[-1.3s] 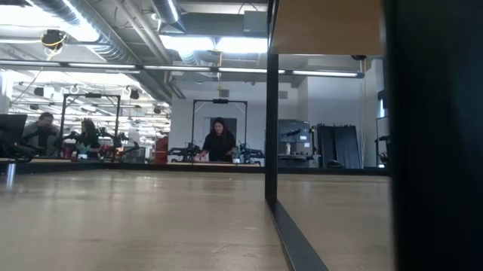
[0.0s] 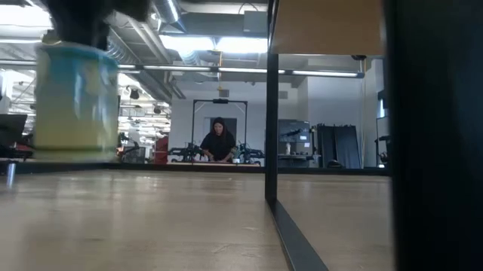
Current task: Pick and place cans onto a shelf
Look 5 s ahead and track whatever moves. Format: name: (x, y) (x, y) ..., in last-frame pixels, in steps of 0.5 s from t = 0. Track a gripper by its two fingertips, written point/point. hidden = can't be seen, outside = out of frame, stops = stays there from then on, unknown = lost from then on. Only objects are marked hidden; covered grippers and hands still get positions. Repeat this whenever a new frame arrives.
blue and yellow can: (76, 102) (87, 115) (98, 128) (106, 139) (106, 139) (106, 139) (106, 139) (106, 139) (103, 138) (98, 138) (121, 138)
robot's left gripper: (84, 69)/(84, 69) (117, 105)/(117, 105) (113, 94)/(112, 91) (134, 17)/(134, 14) outside outside outside stops
robot's right gripper: outside outside outside outside outside (140, 13)/(143, 22) (125, 71)/(129, 77) (129, 79)/(133, 85) (125, 93)/(130, 99) (122, 103)/(126, 109) (127, 108)/(127, 108)

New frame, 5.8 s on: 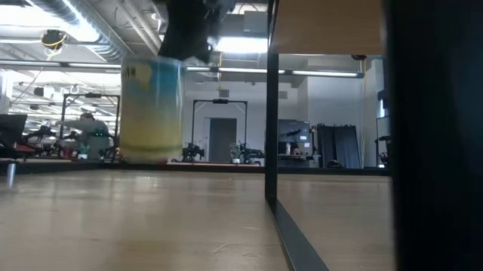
blue and yellow can: (152, 110) (193, 9) hidden hidden hidden hidden hidden hidden hidden hidden hidden
robot's right gripper: (156, 70)/(156, 70) outside outside outside outside outside outside outside outside outside outside

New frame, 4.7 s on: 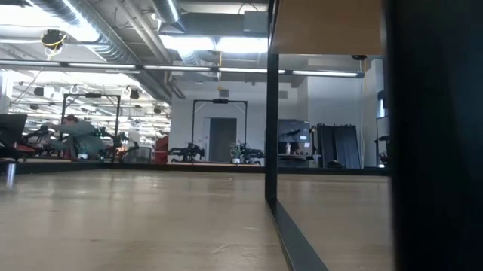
robot's right gripper: outside outside outside outside outside outside (375, 30)/(375, 30) (384, 49)/(384, 49) (385, 51)/(384, 51) (385, 56)/(385, 56) (386, 79)/(385, 79)

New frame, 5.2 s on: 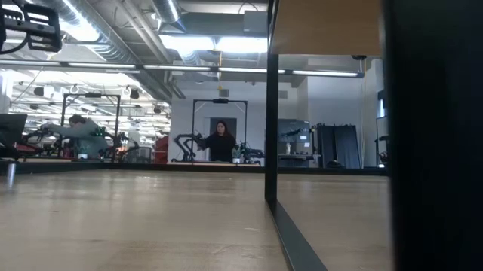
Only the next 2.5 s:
robot's right gripper: (388, 90)/(386, 91) (388, 89)/(386, 91) (391, 64)/(389, 66) (393, 53)/(391, 55) stops

